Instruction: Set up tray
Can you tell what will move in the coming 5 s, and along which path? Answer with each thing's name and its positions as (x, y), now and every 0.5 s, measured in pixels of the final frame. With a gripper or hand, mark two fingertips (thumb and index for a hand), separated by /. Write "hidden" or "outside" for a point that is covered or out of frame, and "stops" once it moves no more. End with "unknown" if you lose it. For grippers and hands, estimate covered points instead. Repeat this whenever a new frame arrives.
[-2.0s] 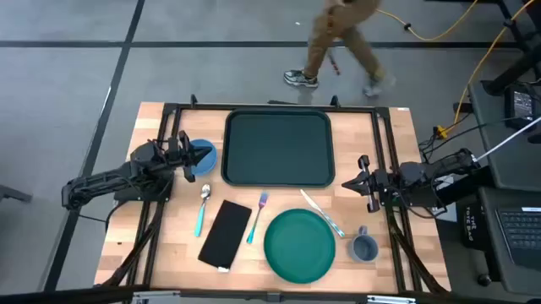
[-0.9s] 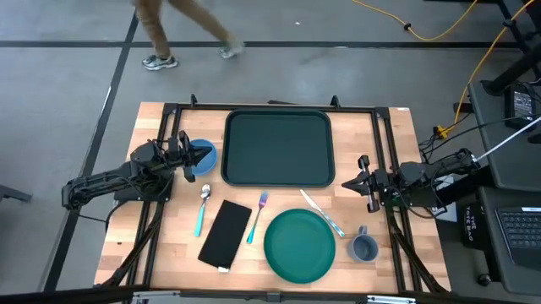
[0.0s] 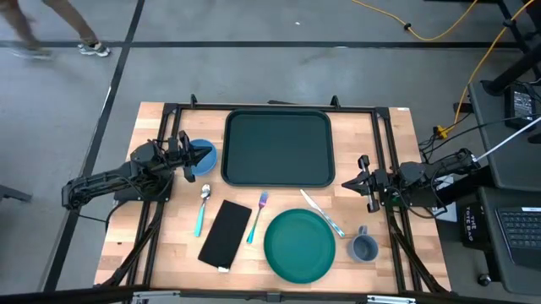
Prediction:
robot's left gripper: (212, 149)/(212, 149) (212, 149)/(212, 149) (212, 149)/(212, 149) (212, 149)/(212, 149) (212, 149)/(212, 149) (212, 149)/(212, 149) (212, 149)/(212, 149) (212, 152)/(212, 152) (220, 147)/(220, 147) (228, 148)/(228, 148) (242, 146)/(242, 146)
robot's right gripper: (342, 186)/(342, 185) (342, 186)/(342, 185) (342, 186)/(342, 185) (342, 186)/(342, 185) (342, 186)/(342, 185) (342, 186)/(342, 185) (342, 182)/(342, 182) (344, 162)/(344, 162) (339, 160)/(339, 159) (329, 159)/(329, 158) (326, 143)/(326, 142)

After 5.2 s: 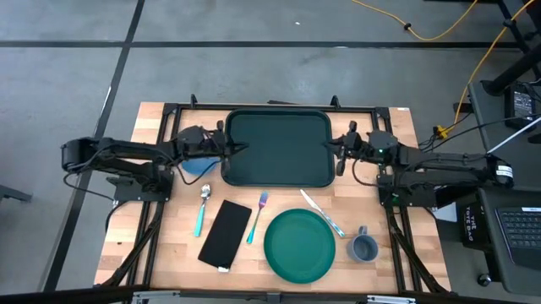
robot's left gripper: (250, 145)/(250, 145) (251, 143)/(251, 144) (250, 141)/(250, 141) (250, 141)/(250, 142) (250, 141)/(250, 141) (250, 140)/(250, 140) (251, 140)/(251, 140) (251, 139)/(251, 139) (250, 133)/(250, 133) stops
robot's right gripper: (320, 143)/(320, 143) (319, 147)/(319, 146) (329, 159)/(329, 159) (341, 175)/(341, 175) (346, 189)/(346, 189) (354, 206)/(354, 206) (364, 216)/(365, 216) (363, 218)/(364, 218) (363, 220)/(368, 219) (366, 229)/(377, 229) (365, 228)/(375, 228)

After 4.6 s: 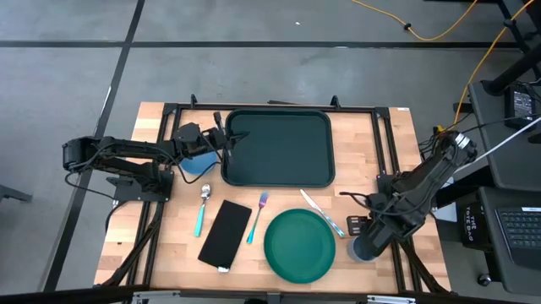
robot's right gripper: (365, 230)/(376, 229) (363, 228)/(373, 228) (358, 228)/(367, 229) (360, 231)/(370, 232) (359, 235)/(368, 235) (361, 233)/(370, 234) (360, 233)/(370, 233) (360, 234)/(370, 235) stops

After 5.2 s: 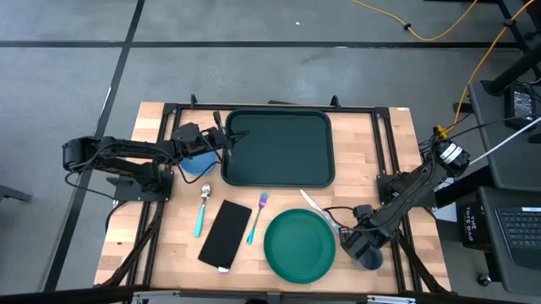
gray mug: (367, 256) (370, 245) (360, 221) (345, 202) (334, 170) (327, 149) (314, 145) (307, 139) (300, 138) stops
robot's left gripper: (250, 132)/(250, 132) (250, 131)/(250, 131) (250, 131)/(250, 131) (251, 135)/(251, 135) (252, 141)/(252, 142) (266, 171)/(266, 172) (283, 169)/(283, 169) (292, 172)/(292, 172) (293, 166)/(293, 166) (290, 160)/(290, 164) (283, 158)/(281, 166)
robot's right gripper: (364, 237)/(367, 237) (366, 225)/(368, 225) (361, 202)/(364, 202) (344, 184)/(346, 184) (337, 149)/(339, 150) (330, 132)/(333, 132) (315, 129)/(317, 129) (304, 119)/(307, 119) (296, 122)/(299, 122) (297, 126)/(299, 126) (296, 129)/(299, 128)

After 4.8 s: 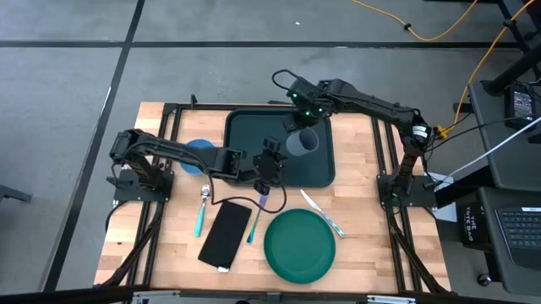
robot's left gripper: (286, 157)/(284, 164) (279, 154)/(278, 161) (270, 163)/(268, 169) (260, 168)/(260, 168) stops
robot's right gripper: (296, 127)/(299, 126) (295, 131)/(298, 130) (290, 130)/(292, 129) (288, 126)/(290, 125) (293, 125)/(296, 124) (298, 129)/(300, 127) (298, 129)/(301, 127) (296, 128)/(299, 126) (290, 129)/(293, 127) (289, 128)/(292, 126) (295, 114)/(297, 111)

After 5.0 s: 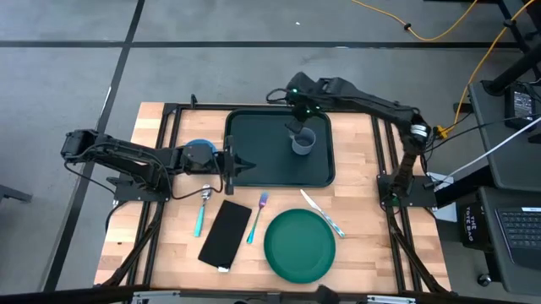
human hand: outside outside outside outside (263, 295)/(253, 297) (266, 293)/(256, 296) (270, 292)/(260, 293) (274, 290)/(265, 292) (276, 290)/(267, 292) (276, 290)/(267, 292) outside
robot's left gripper: (256, 166)/(256, 166) (260, 154)/(260, 154) (277, 137)/(277, 137) (286, 122)/(286, 126) (286, 124)/(286, 130) (290, 124)/(289, 129) (292, 126)/(291, 131) (295, 126)/(294, 132) (297, 123)/(296, 128) (294, 122)/(293, 128) (297, 139)/(294, 144)
robot's right gripper: (295, 114)/(297, 111) (308, 129)/(308, 128) (314, 149)/(314, 148) (314, 151)/(315, 150) (314, 152)/(314, 152) (314, 153)/(314, 152) (313, 154)/(313, 153) stops

